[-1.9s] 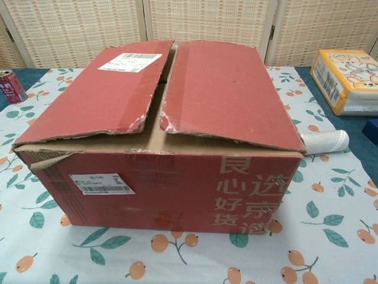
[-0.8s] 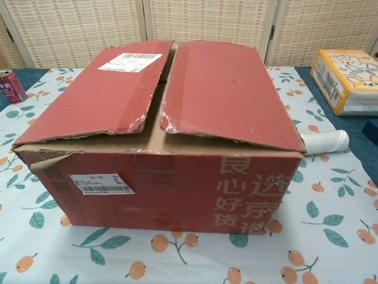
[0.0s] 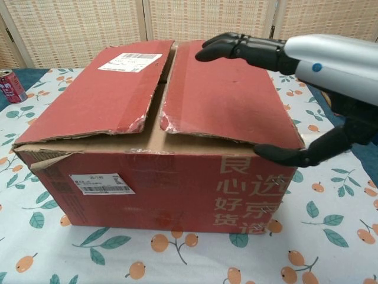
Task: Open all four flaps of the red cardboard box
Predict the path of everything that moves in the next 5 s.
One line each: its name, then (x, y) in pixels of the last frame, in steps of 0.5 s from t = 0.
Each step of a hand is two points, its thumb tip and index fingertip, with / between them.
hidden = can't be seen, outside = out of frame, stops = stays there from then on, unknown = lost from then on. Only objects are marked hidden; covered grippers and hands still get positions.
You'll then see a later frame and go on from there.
red cardboard box: (163, 135) (163, 135) (163, 135) (164, 133) (176, 129) (167, 137) stops
left robot hand: outside outside outside outside outside outside outside (0, 142)/(38, 69) (17, 135)/(63, 63) (46, 146)/(95, 67) (73, 150)/(122, 71)
right robot hand: (254, 149)/(196, 57) (211, 146)/(156, 60) (179, 136)/(129, 54) (187, 101)/(152, 10) outside outside outside outside outside outside outside

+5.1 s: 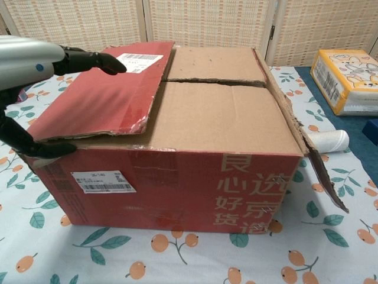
red cardboard box: (168, 137) (171, 134) (171, 134) (171, 134) (165, 127) (158, 123) (153, 122) (163, 133) (171, 135) stops
left robot hand: (77, 148)/(126, 70) (90, 127)/(135, 52) (99, 104)/(135, 22) (88, 90)/(118, 3) (68, 71)/(95, 0) (41, 47)/(65, 0) (5, 25)/(27, 0) outside outside outside outside
right robot hand: outside outside outside outside outside outside outside outside (377, 68)/(352, 9) (285, 62)/(260, 7) (242, 83)/(214, 31)

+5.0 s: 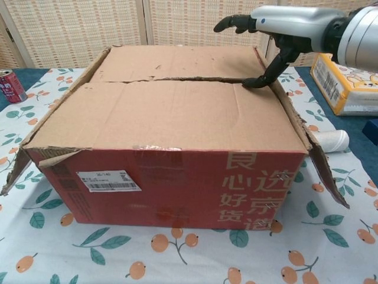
red cardboard box: (171, 135) (171, 135) (171, 134) (175, 120) (175, 118) (175, 121) (175, 133) (175, 133) (175, 133) (175, 133) (175, 127)
right robot hand: (242, 83)/(214, 30) (237, 82)/(211, 38) (231, 57)/(210, 11) (231, 22)/(213, 0) outside outside (226, 4)/(210, 0) (244, 0)/(215, 0) (234, 39)/(203, 25) (233, 50)/(197, 35) (235, 17)/(197, 12)

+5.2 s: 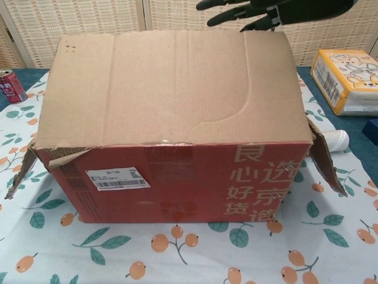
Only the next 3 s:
red cardboard box: (175, 124) (174, 108) (174, 103) (177, 131) (179, 175) (177, 170) (175, 166)
right robot hand: (236, 0)/(198, 0) outside outside outside (357, 53)/(283, 0) outside outside

